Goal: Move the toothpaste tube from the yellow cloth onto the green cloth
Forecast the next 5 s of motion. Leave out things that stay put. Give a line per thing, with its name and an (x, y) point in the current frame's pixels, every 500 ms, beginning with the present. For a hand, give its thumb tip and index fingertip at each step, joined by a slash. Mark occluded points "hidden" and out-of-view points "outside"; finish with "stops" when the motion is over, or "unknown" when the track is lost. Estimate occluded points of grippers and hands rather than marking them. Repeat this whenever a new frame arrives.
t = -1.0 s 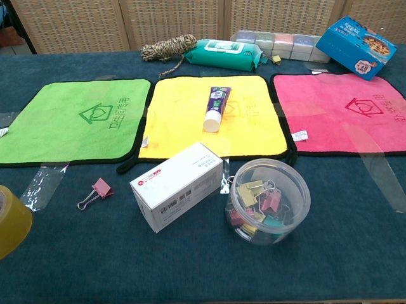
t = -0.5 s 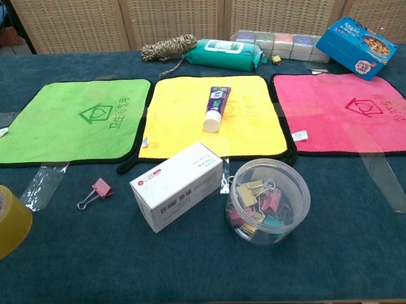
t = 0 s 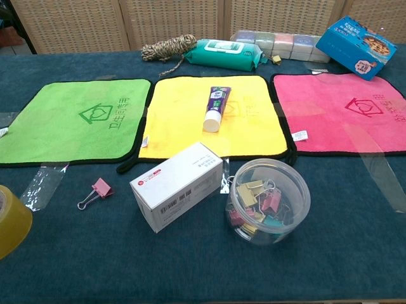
purple toothpaste tube: (216, 109) (216, 109) (216, 109) (216, 109) (216, 109) (207, 109) (183, 109) (160, 109) (135, 107) (113, 104) (97, 101)
robot hand: outside (105, 113)/(176, 54) (175, 119)/(235, 75) (198, 132)/(249, 97) (192, 139)/(239, 110) (179, 141)/(223, 116) (154, 139)/(197, 115) (129, 138)/(173, 115) (103, 139)/(149, 116) (80, 137)/(126, 113) (60, 136)/(106, 111)

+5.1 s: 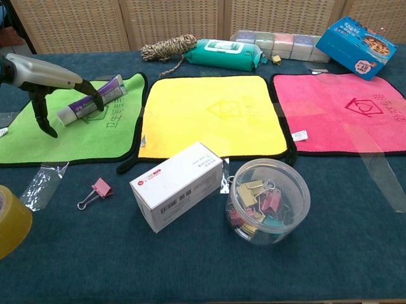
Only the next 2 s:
purple toothpaste tube: (94, 100) (77, 101) stops
robot hand: (56, 137)/(102, 111) (35, 137)/(82, 110) (29, 125)/(77, 94) outside outside

